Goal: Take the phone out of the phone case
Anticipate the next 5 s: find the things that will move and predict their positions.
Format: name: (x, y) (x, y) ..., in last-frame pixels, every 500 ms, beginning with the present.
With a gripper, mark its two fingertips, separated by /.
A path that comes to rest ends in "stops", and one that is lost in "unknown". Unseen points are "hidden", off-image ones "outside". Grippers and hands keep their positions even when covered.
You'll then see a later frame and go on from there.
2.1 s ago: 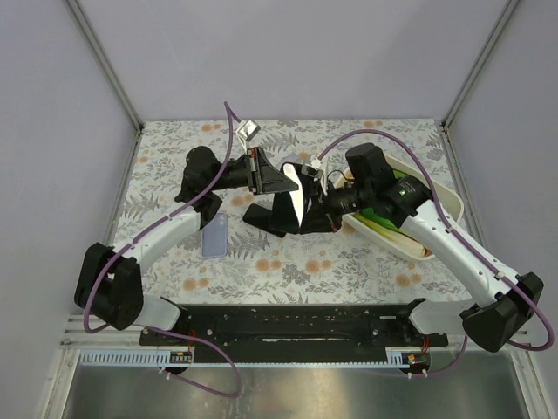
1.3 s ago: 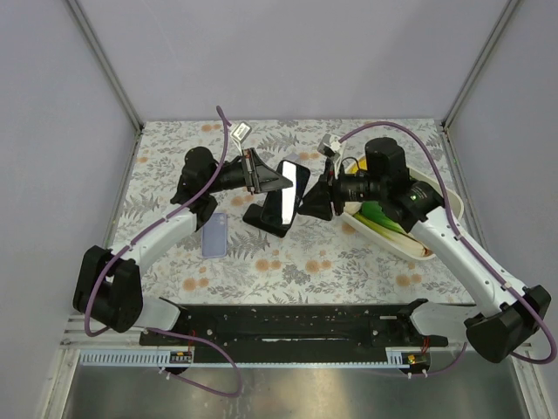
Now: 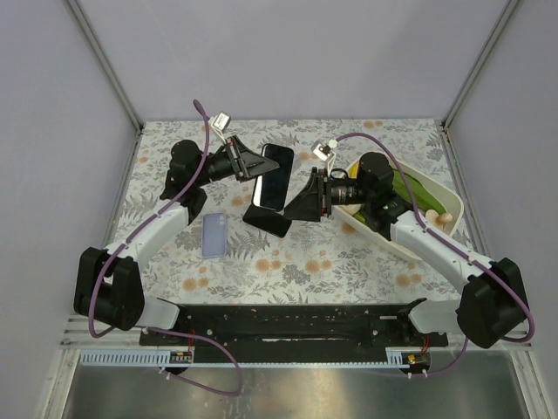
black smartphone: (273, 177) (273, 176) (273, 176) (274, 176) (275, 176) (277, 177) (281, 179) (281, 175) (287, 171) (295, 149) (299, 139)
black phone case: (273, 177) (273, 176) (273, 176) (274, 176) (275, 176) (277, 177) (281, 179) (281, 175) (287, 171) (295, 149) (299, 139)
left gripper: (279, 165)/(277, 169) (279, 164)/(277, 168) (279, 163)/(277, 168) (279, 163)/(278, 168) (280, 164)/(278, 169) (281, 164)/(279, 169) (285, 167)/(284, 171) (293, 176)/(290, 180) (289, 197)/(291, 187) (297, 197)/(294, 186) (303, 189)/(297, 183)
right gripper: (283, 212)/(284, 217) (282, 212)/(283, 217) (281, 211)/(281, 217) (280, 210)/(281, 215) (281, 208)/(282, 213) (282, 206)/(282, 210) (284, 198)/(285, 202) (285, 194)/(286, 197) (290, 189)/(292, 193) (295, 168)/(297, 172) (297, 159)/(299, 163)

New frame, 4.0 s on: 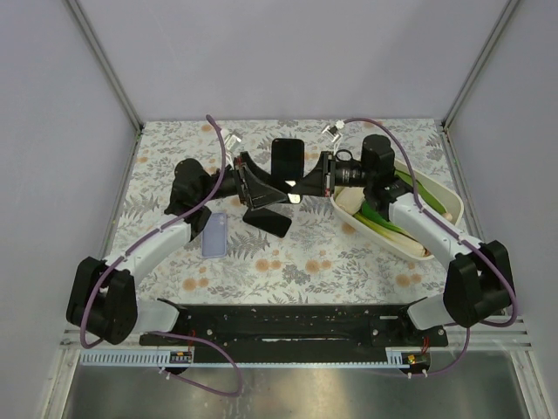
black smartphone: (287, 171) (295, 149) (299, 139) (300, 139) (301, 139) (303, 140) (304, 141) (302, 143) (298, 146) (295, 168) (292, 196)
black phone case: (287, 171) (295, 149) (299, 139) (300, 139) (301, 139) (303, 140) (304, 141) (302, 143) (298, 146) (283, 149) (265, 151)
left gripper: (289, 197)/(291, 187) (297, 197)/(294, 186) (303, 190)/(297, 183) (302, 182)/(297, 177) (300, 179)/(296, 175) (299, 177)/(294, 173) (297, 175)/(293, 172) (289, 173)/(287, 167) (285, 164)/(284, 168) (277, 162)/(276, 169) (267, 163)/(264, 168)
right gripper: (290, 189)/(292, 193) (295, 168)/(297, 172) (297, 159)/(299, 163) (298, 159)/(300, 163) (299, 159)/(301, 163) (300, 158)/(301, 163) (300, 158)/(302, 162) (298, 161)/(300, 165) (294, 165)/(296, 170) (294, 186)/(296, 190) (296, 213)/(298, 216)

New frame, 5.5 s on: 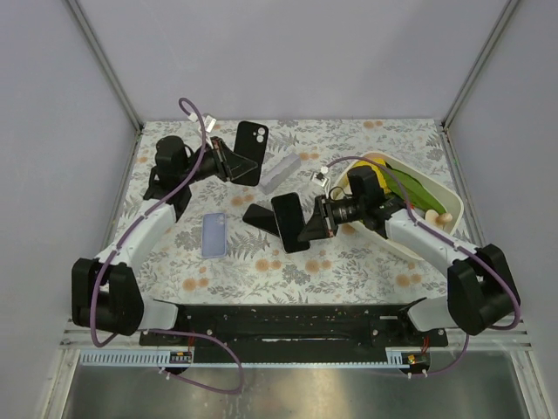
black smartphone: (290, 223) (294, 241) (299, 257) (303, 264) stops
black phone case: (248, 154) (243, 157) (238, 161) (235, 177) (206, 199) (184, 217) (183, 222) (183, 228) (182, 233) stops
left gripper: (257, 164)/(254, 168) (252, 168)/(249, 172) (247, 172)/(244, 176) (243, 188)/(239, 191) (212, 209)/(210, 212) (189, 226)/(187, 229) (191, 229)/(189, 229) (192, 233)/(190, 229) (192, 236)/(192, 229) (182, 231)/(176, 217) (164, 213)/(164, 199)
right gripper: (297, 237)/(300, 241) (304, 250)/(306, 254) (312, 260)/(310, 265) (316, 265)/(314, 270) (316, 265)/(312, 269) (315, 264)/(311, 268) (315, 262)/(309, 267) (314, 261)/(307, 265) (314, 259)/(306, 264) (317, 241)/(305, 250) (325, 221)/(312, 212)

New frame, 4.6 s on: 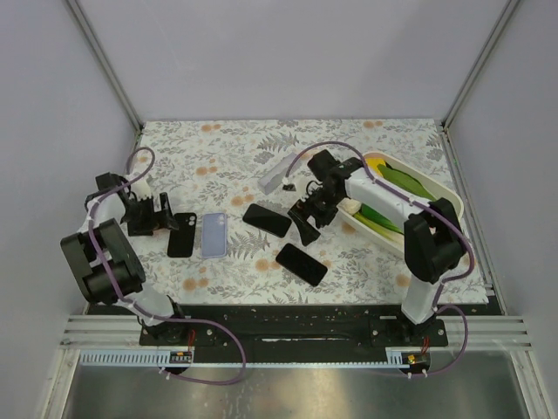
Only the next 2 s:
left gripper: (178, 229)/(171, 213) (159, 207)/(161, 194) (163, 211)/(165, 189) (173, 208)/(177, 183) (181, 207)/(187, 181)
right gripper: (318, 235)/(305, 244) (328, 217)/(314, 200) (348, 208)/(342, 187) (358, 206)/(355, 185) (361, 203)/(358, 182)

